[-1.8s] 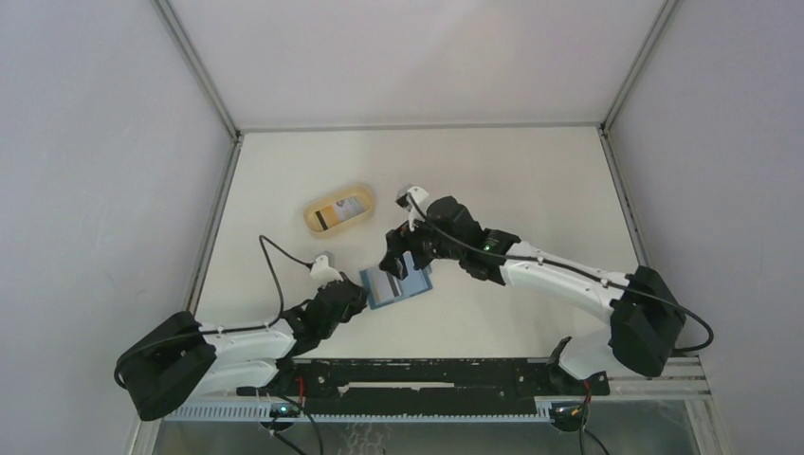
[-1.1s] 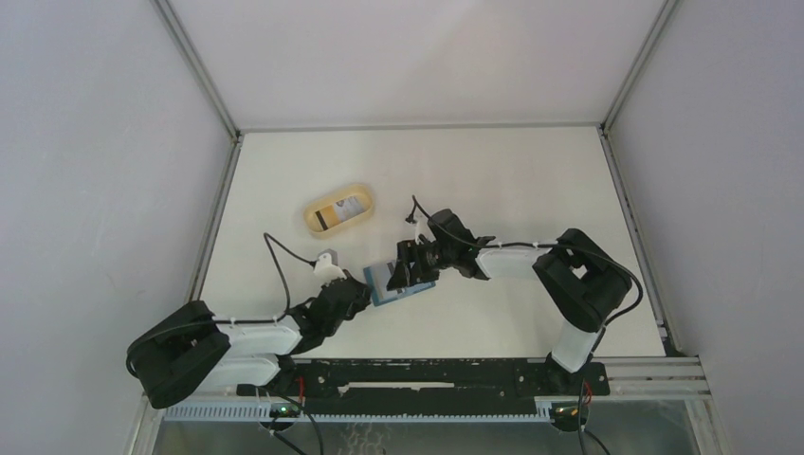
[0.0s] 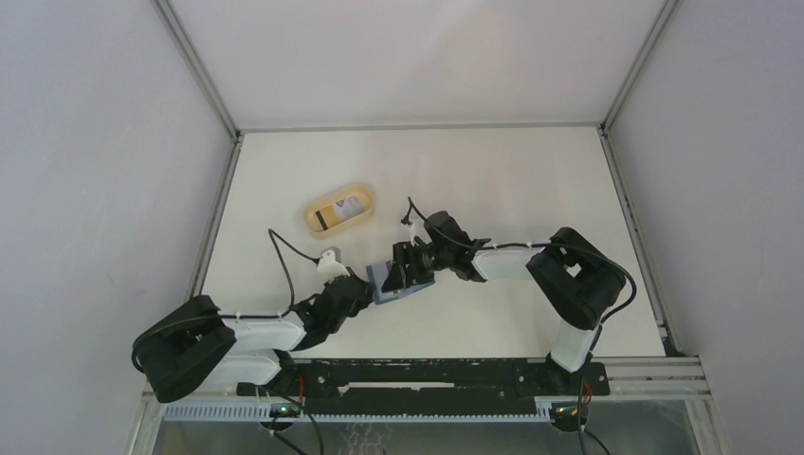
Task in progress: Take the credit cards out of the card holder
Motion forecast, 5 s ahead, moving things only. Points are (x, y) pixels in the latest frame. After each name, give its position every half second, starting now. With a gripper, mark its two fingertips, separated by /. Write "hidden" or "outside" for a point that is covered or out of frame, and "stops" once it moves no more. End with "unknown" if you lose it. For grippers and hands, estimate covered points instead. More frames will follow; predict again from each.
silver card with black stripe: (392, 280) (388, 280) (386, 283) (388, 283) (383, 283) (388, 280) (393, 280) (396, 281) (397, 282) (398, 280) (397, 249)
robot's right gripper: (382, 290)/(397, 286) (375, 290)/(389, 288) (371, 291)/(384, 292) (371, 292)/(386, 294) (369, 284)/(385, 287) (371, 279)/(387, 282) (381, 281)/(396, 283) (389, 279)/(402, 281) (401, 281)/(406, 282) (406, 281)/(407, 281) (410, 255)/(410, 255)

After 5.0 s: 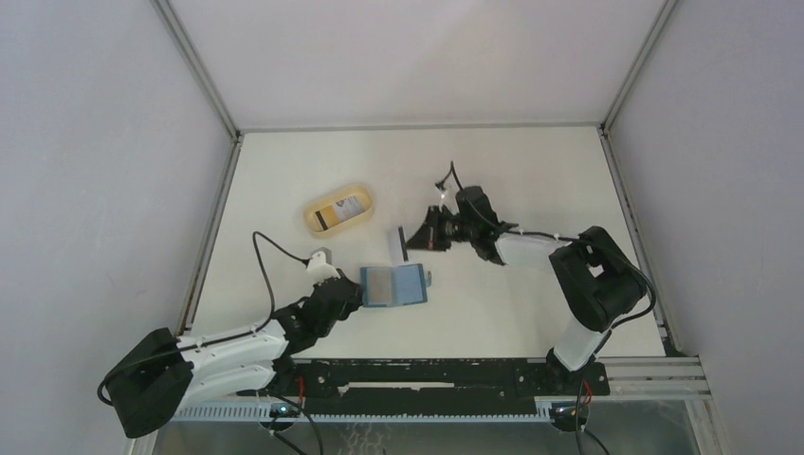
silver card with black stripe: (397, 245) (361, 195) (352, 194) (362, 210) (376, 213) stops
beige oval tray: (339, 211) (339, 211) (339, 211) (349, 214) (359, 216) (363, 217) stops
robot's right gripper: (404, 247)/(404, 247) (360, 187)/(360, 187) (356, 191)/(356, 191) (371, 212)/(371, 212) (390, 214)/(390, 214) (381, 217)/(381, 217) (376, 216)/(390, 215) (419, 186)/(438, 182) (384, 262)/(407, 251) (366, 296)/(390, 281) (360, 308)/(385, 293)

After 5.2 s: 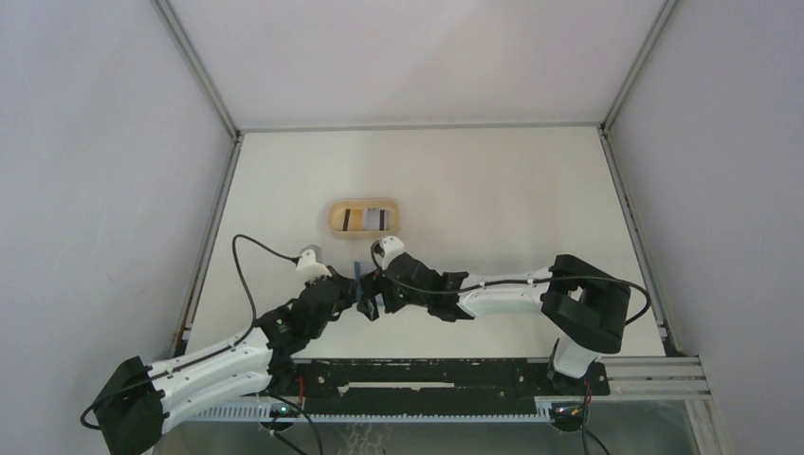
robot's right gripper: (359, 307)/(383, 293) (365, 283)/(389, 274) (361, 277)/(384, 269) (360, 281)/(382, 272) (367, 283)/(390, 272) (368, 284)/(396, 266) (369, 266)/(398, 248) (373, 290)/(394, 279) (366, 296)/(383, 292) (370, 291)/(389, 288) (365, 292)/(383, 290)

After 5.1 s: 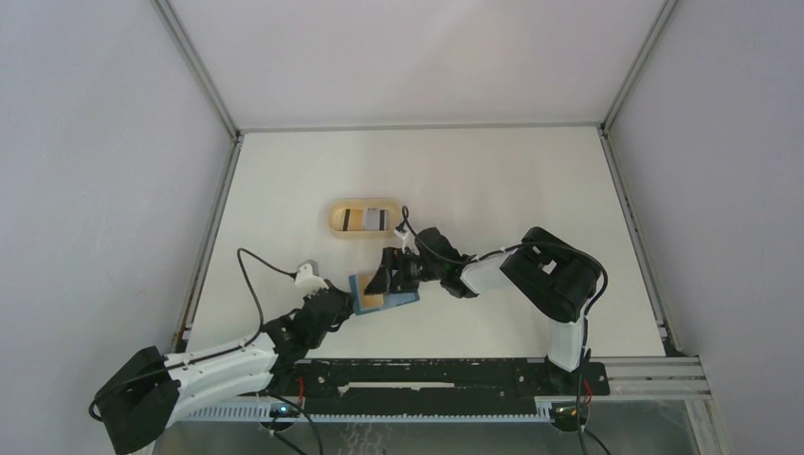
gold card: (371, 290) (367, 290) (362, 290) (363, 291) (373, 289) (385, 286) (394, 283) (397, 253) (363, 200) (350, 207) (350, 215)
robot's right gripper: (364, 292)/(381, 292) (359, 290)/(373, 290) (353, 291)/(369, 291) (348, 298)/(359, 298) (358, 296)/(369, 297) (374, 290)/(383, 291) (389, 289)/(392, 290) (403, 264)/(403, 264) (351, 182)/(351, 182) (348, 221)/(348, 221) (340, 217)/(356, 217)

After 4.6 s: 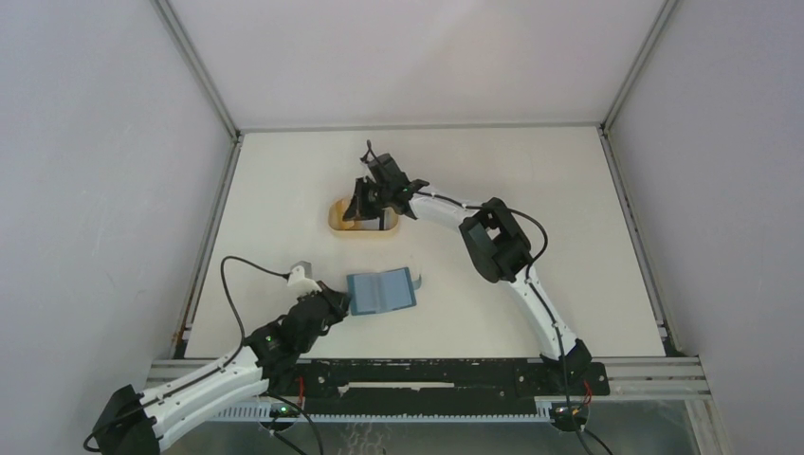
robot's right gripper: (346, 218)/(346, 218) (340, 217)/(362, 217) (393, 186)/(423, 184) (386, 251)/(416, 240) (356, 278)/(380, 272) (352, 302)/(382, 290) (346, 297)/(377, 282) (350, 296)/(381, 281) (357, 294)/(387, 279) (359, 292)/(389, 277) (364, 288)/(395, 275)

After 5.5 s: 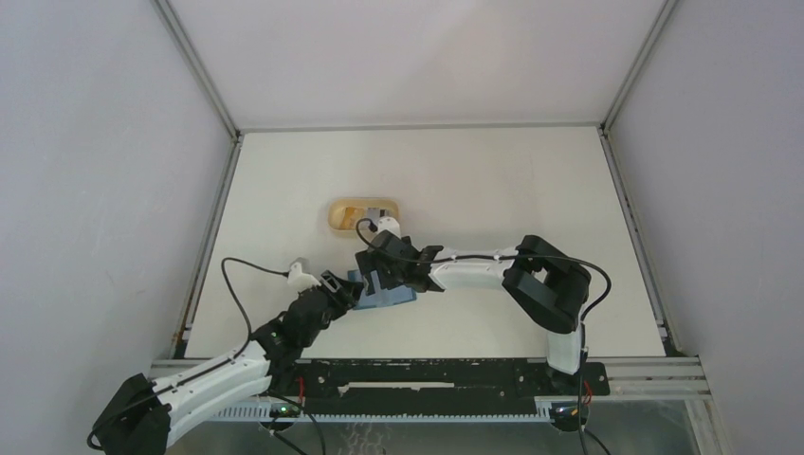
blue card holder: (381, 287) (382, 287) (383, 287) (384, 287) (384, 287) (384, 288) (385, 291) (385, 293) (387, 298) (389, 306) (389, 310)
robot's right gripper: (366, 286)/(396, 275) (367, 286)/(397, 275) (367, 287)/(397, 276) (367, 288)/(396, 276) (366, 292)/(395, 281) (365, 291)/(394, 280) (353, 284)/(382, 273) (352, 286)/(382, 274) (356, 288)/(385, 273) (363, 289)/(392, 274) (375, 272)/(405, 258)

